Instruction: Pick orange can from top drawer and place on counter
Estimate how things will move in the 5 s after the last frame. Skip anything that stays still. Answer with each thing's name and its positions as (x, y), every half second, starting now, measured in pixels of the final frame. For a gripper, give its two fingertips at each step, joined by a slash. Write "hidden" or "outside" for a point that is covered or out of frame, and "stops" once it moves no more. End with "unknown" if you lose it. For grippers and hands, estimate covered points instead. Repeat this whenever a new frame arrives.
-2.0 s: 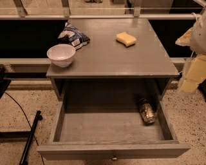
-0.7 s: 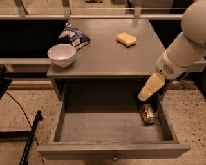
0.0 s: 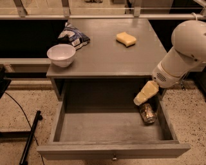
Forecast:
robot gripper with yellow fingers: (136, 103)/(162, 80) (135, 103)/(163, 83) (133, 105)/(164, 89) (131, 106)/(164, 96) (129, 108)/(164, 103) (128, 109)/(163, 108) (127, 111)/(160, 112) (131, 111)/(161, 113) (132, 113)/(160, 113) (134, 116)/(159, 114) (135, 118)/(158, 115)

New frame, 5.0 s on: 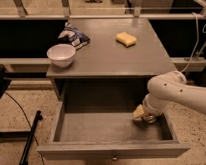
orange can: (147, 111) (146, 109) (145, 108) (146, 99) (148, 90) (147, 78) (150, 63) (151, 58) (149, 62) (148, 62) (147, 64)
robot gripper with yellow fingers: (135, 118)/(158, 115) (136, 117)/(156, 113) (138, 116)/(154, 111) (139, 108)/(155, 102) (139, 101)/(157, 94) (139, 89)/(158, 82) (144, 75)/(161, 67) (144, 69)/(162, 62) (143, 72)/(159, 64) (142, 72)/(160, 65) (139, 72)/(160, 65)

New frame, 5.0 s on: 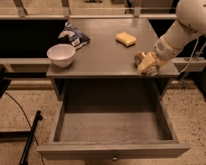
orange can: (147, 64) (140, 93) (131, 116) (129, 114) stops
robot gripper with yellow fingers: (139, 72)/(160, 65) (134, 68)/(166, 65) (134, 68)/(167, 64) (133, 70)/(166, 64) (134, 89)/(161, 75) (135, 114)/(157, 92) (133, 123)/(153, 98) (129, 129)/(146, 101) (124, 131)/(141, 101) (122, 134)/(138, 103) (125, 138)/(139, 110)

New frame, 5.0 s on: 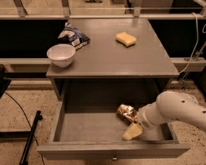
orange can: (129, 114) (129, 114) (129, 115) (128, 115) (126, 114) (126, 109) (125, 100) (135, 91) (138, 80) (141, 73) (139, 64)
robot gripper with yellow fingers: (125, 138)/(139, 110) (125, 136)/(139, 110) (125, 134)/(138, 111) (124, 130)/(137, 111) (121, 124)/(133, 111) (121, 119)/(133, 107) (121, 110)/(132, 97) (132, 103)/(143, 87) (137, 91)/(147, 76) (141, 83)/(150, 69) (139, 75)/(147, 61)

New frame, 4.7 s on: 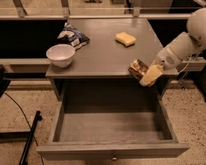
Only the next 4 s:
orange can: (142, 73) (138, 60) (132, 56) (128, 56) (127, 56) (126, 56) (127, 55) stops
robot gripper with yellow fingers: (142, 83)/(150, 69) (138, 71)/(145, 57) (132, 67)/(139, 54) (128, 67)/(135, 54) (127, 67)/(134, 54) (126, 66)/(134, 52) (128, 68)/(139, 49) (136, 74)/(148, 49) (145, 80)/(159, 54)

